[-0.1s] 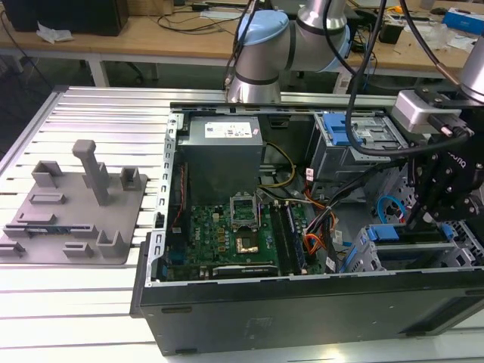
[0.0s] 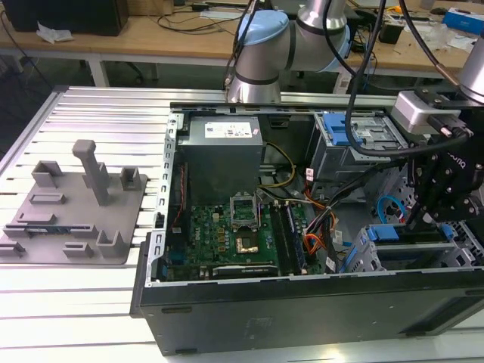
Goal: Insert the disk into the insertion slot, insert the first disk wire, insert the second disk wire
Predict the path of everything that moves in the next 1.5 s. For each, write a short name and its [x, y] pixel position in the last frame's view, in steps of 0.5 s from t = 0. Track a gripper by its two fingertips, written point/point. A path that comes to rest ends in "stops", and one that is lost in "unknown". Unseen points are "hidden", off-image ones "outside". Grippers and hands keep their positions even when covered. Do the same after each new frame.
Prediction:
gripper: [413, 223]/[415, 226] [411, 221]/[415, 228] [419, 205]/[428, 217] [438, 187]/[440, 190]

